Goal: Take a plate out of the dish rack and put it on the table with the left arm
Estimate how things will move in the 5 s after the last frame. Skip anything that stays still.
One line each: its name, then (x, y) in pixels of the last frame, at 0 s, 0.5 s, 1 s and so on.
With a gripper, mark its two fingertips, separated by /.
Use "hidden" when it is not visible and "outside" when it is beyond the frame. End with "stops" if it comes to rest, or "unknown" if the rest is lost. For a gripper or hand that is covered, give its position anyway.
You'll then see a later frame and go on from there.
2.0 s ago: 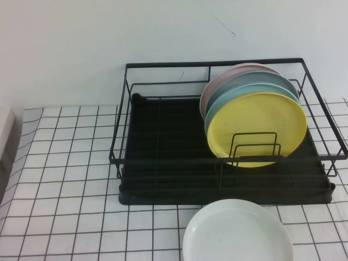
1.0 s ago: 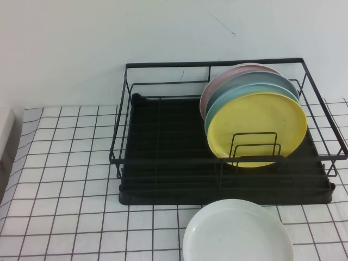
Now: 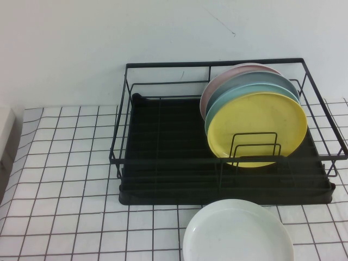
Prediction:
yellow plate: (257, 130) (257, 130) (257, 130) (257, 130) (257, 130) (257, 130) (257, 130) (254, 126) (252, 125) (257, 129) (256, 129)
robot's left gripper: outside outside outside outside (70, 163)/(70, 163) (161, 95)/(161, 95) (227, 108)/(237, 128) (231, 103)/(241, 118) (240, 100)/(250, 114) (243, 101)/(250, 111) (237, 93)/(245, 109)

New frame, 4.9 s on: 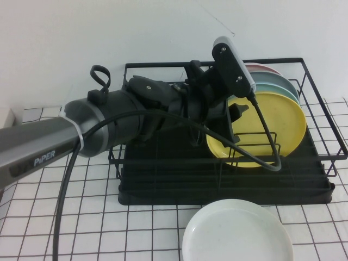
yellow plate: (256, 129) (255, 130) (252, 127) (281, 47) (308, 91) (268, 243) (244, 243) (237, 247) stops
robot's left gripper: (237, 94)/(245, 108) (231, 101)/(238, 115) (229, 95)/(230, 96) (240, 4)/(240, 4) (257, 59)/(258, 59) (223, 200)/(223, 200) (206, 204)/(207, 204) (193, 195)/(208, 209) (159, 154)/(159, 154) (76, 140)/(77, 140) (31, 192)/(31, 192)

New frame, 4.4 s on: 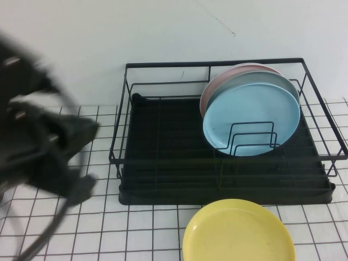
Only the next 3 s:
robot's left gripper: (96, 128)/(97, 128) (30, 185)/(30, 186) outside outside outside outside unknown

